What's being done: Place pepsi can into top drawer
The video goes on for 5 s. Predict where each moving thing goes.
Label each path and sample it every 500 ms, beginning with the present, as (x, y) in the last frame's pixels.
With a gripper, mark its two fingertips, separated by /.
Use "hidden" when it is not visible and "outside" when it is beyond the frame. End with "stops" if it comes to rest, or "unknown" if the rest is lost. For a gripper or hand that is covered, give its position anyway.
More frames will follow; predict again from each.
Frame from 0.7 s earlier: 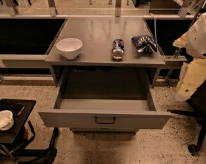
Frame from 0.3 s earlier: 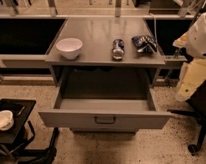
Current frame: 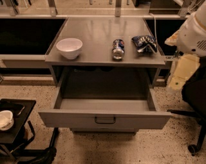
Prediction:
blue Pepsi can: (118, 49) (118, 49) (118, 49) (118, 49) (109, 50) (101, 52) (101, 52) (101, 52) (101, 52) (100, 53) (99, 53)
robot gripper with yellow fingers: (172, 91)/(166, 43) (148, 77)/(145, 38) (130, 70)/(130, 37) (121, 65)/(123, 36) (119, 65)/(119, 38) (115, 65)/(114, 41) (110, 64)/(109, 40) (106, 64)/(104, 41) (105, 64)/(104, 43) (105, 63)/(104, 45) (105, 62)/(104, 47)

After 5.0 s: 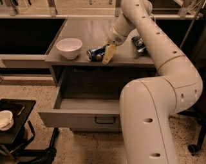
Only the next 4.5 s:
blue Pepsi can: (99, 53) (104, 45) (113, 43) (120, 53) (114, 80) (112, 85) (111, 89) (110, 92) (111, 92) (112, 91)
robot gripper with yellow fingers: (105, 62)/(104, 47) (110, 55)/(109, 39) (120, 54)/(119, 37) (125, 65)/(125, 48) (118, 93)/(119, 78) (116, 96)/(117, 82) (115, 100)/(116, 86) (114, 102)/(115, 88) (116, 101)/(116, 88) (116, 100)/(117, 87)

